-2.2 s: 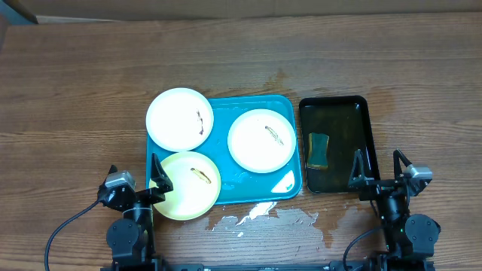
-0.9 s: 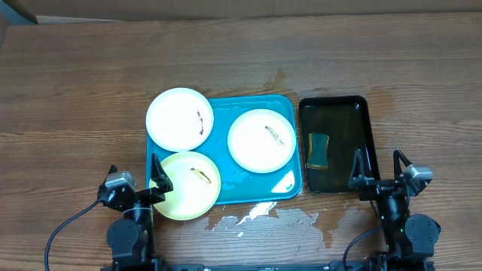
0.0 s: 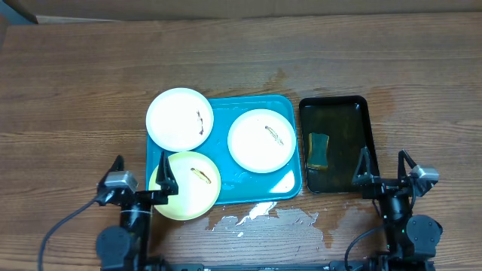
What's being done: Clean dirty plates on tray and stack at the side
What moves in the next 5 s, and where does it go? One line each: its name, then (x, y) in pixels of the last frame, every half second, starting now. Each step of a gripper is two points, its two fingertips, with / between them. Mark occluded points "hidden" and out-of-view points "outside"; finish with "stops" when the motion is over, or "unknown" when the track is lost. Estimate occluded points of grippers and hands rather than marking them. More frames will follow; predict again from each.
robot's left gripper: (122, 155)/(163, 152) (146, 121)/(184, 122) (189, 121)/(205, 117) (226, 152)/(248, 151) (224, 163)/(244, 162) (227, 158)/(242, 157) stops
robot's right gripper: (365, 151)/(402, 153) (379, 126)/(421, 139) (360, 111)/(398, 126) (333, 125)/(359, 131) (325, 129)/(350, 133) (324, 131)/(348, 135) (308, 143)/(332, 144) (311, 141)/(332, 142) (311, 138)/(331, 138) (321, 142)/(325, 143) (318, 146)/(339, 148)

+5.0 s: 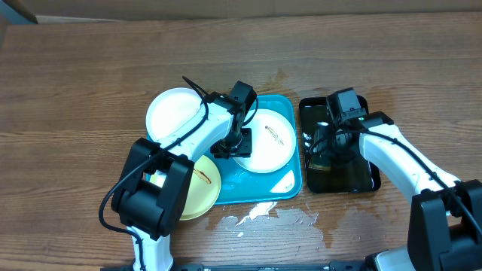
white plate: (261, 141) (261, 141) (262, 141) (262, 141) (263, 141) (264, 144) (265, 147) (266, 148) (263, 145) (256, 139) (251, 134)
green and yellow sponge: (320, 153) (322, 156) (323, 159) (322, 159) (321, 159) (323, 150) (326, 144) (328, 140) (326, 135) (319, 130) (306, 126)
robot's left gripper: (228, 156)/(243, 155) (228, 156)/(243, 155) (224, 154)/(242, 154) (227, 152)/(239, 152) (229, 150)/(240, 150) (230, 150)/(240, 150) (234, 149)/(234, 149) (234, 149)/(234, 149) (233, 148)/(233, 148) (218, 146)/(222, 145) (217, 149)/(227, 146)
robot's right gripper: (318, 149)/(339, 151) (322, 164)/(324, 164) (312, 147)/(333, 150) (314, 156)/(332, 159) (314, 157)/(333, 160) (323, 159)/(327, 160) (329, 140)/(330, 140) (330, 139)/(330, 139) (335, 136)/(335, 136) (331, 135)/(331, 135) (306, 123)/(306, 123)

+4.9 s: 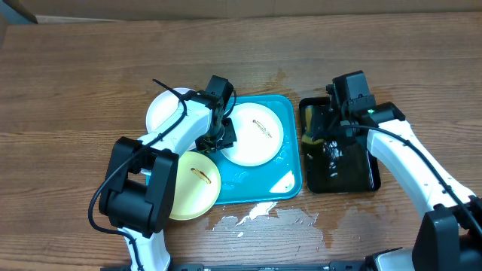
green and yellow sponge: (313, 125) (279, 129) (261, 133) (260, 137) (268, 146) (269, 147) (270, 148) (269, 148) (269, 148) (274, 137) (271, 133)
robot's left gripper: (217, 149)/(227, 146) (218, 149)/(228, 147) (219, 149)/(229, 147) (219, 149)/(229, 147) (226, 147)/(226, 147) stops
robot's right gripper: (313, 126)/(313, 126) (278, 130)/(279, 130) (262, 135)/(265, 135) (255, 136)/(275, 134) (259, 142)/(280, 141) (259, 143)/(282, 143) (261, 152)/(277, 153) (276, 151)/(276, 151) (278, 149)/(278, 149) (277, 140)/(277, 140) (271, 135)/(271, 135)

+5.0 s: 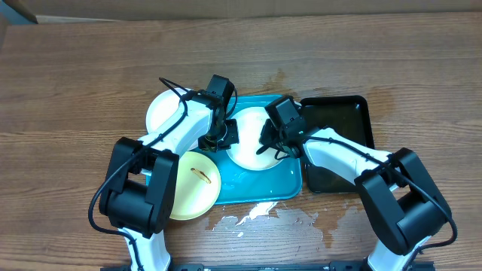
white plate: (258, 139) (258, 139) (259, 141) (259, 142) (260, 142) (260, 142) (255, 149) (247, 139) (237, 118) (238, 107) (242, 97)
green and yellow sponge: (271, 133) (265, 125) (261, 122) (262, 126) (274, 122) (294, 108) (351, 120) (358, 123) stops
robot's left gripper: (227, 147)/(227, 147) (227, 147)/(227, 147) (227, 148)/(227, 148) (227, 147)/(228, 147) (228, 148)/(228, 148) (228, 148)/(228, 148) (222, 154)/(222, 154) (215, 140)/(215, 140) (205, 114)/(205, 114) (219, 95)/(220, 95) (223, 88)/(223, 88)
robot's right gripper: (271, 136)/(271, 136) (265, 127)/(265, 127) (263, 121)/(263, 121) (265, 130)/(265, 130) (284, 134)/(284, 134) (297, 109)/(297, 110) (360, 121)/(360, 121) (364, 124)/(365, 124) stops

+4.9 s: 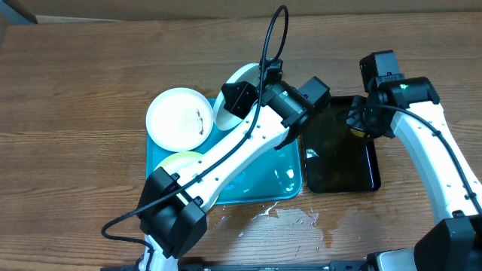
white plate: (241, 97) (234, 89) (162, 72) (82, 107) (76, 121) (89, 129) stops
pinkish white plate: (179, 120) (179, 120) (179, 120) (179, 120) (179, 120) (179, 120) (179, 120) (179, 120) (194, 118) (233, 118) (241, 118)
green and yellow sponge: (359, 123) (354, 122) (336, 119) (320, 116) (309, 116) (300, 116) stops
robot's left gripper: (223, 88)/(224, 88) (223, 91)/(223, 91) (111, 83)/(111, 83) (41, 135)/(41, 135) (62, 155)/(65, 150) (88, 149)/(102, 129) (140, 133)/(161, 122) (143, 126)/(164, 118) (163, 131)/(175, 127) (206, 134)/(217, 131) (200, 106)/(212, 105)
robot's right gripper: (364, 125)/(365, 125) (362, 125)/(362, 125) (336, 124)/(336, 124) (320, 123)/(320, 123) (304, 125)/(304, 125) (300, 123)/(300, 123) (300, 124)/(300, 124) (300, 124)/(300, 124) (302, 124)/(303, 124) stops

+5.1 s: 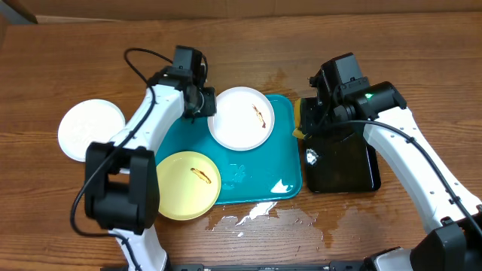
pinkish white plate: (241, 118) (245, 120) (253, 126) (261, 132) (258, 134) stops
green and yellow sponge: (301, 118) (301, 118) (293, 116) (286, 113) (272, 127) (272, 137) stops
robot's left gripper: (202, 109)/(212, 108) (213, 133)/(216, 132) (215, 126)/(220, 125) (229, 130)/(229, 130) (226, 139)/(227, 139) stops
robot's right gripper: (303, 126)/(305, 126) (302, 126)/(304, 126) (292, 127)/(294, 127) (289, 120)/(290, 120) (274, 134)/(274, 134) (272, 140)/(273, 140) (276, 140)/(277, 140) (269, 136)/(289, 139) (272, 143)/(282, 144) (283, 142)/(283, 142) (281, 137)/(281, 137)

